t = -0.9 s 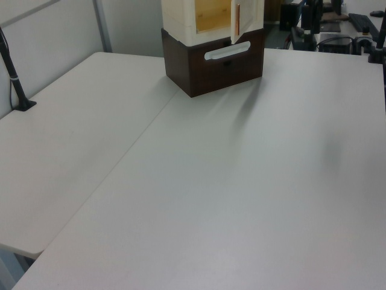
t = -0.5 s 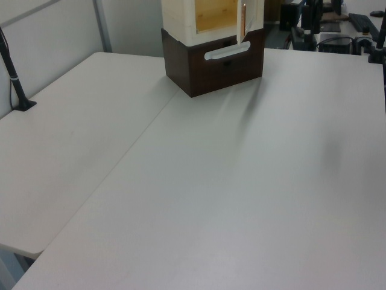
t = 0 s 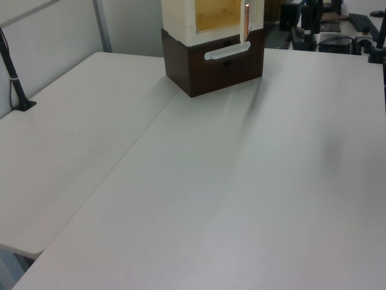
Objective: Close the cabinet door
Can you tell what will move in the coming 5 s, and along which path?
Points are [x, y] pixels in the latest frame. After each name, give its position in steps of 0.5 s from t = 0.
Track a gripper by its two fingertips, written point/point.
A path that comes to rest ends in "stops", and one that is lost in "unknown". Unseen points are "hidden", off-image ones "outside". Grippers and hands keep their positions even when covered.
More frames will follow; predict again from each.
cream cabinet door with copper handle: [248, 12] [250, 12] [251, 13] [252, 13] [250, 12] [236, 10] [227, 6] stops
gripper: [315, 34]/[308, 42] [315, 34]/[308, 42] [313, 39]/[312, 42] [291, 26]/[291, 26] [262, 23]/[262, 23] [233, 14]/[233, 14] [216, 12]/[215, 13] [212, 13]/[211, 14] [210, 14]/[209, 14] [212, 14]/[211, 15] [256, 52]/[253, 54]

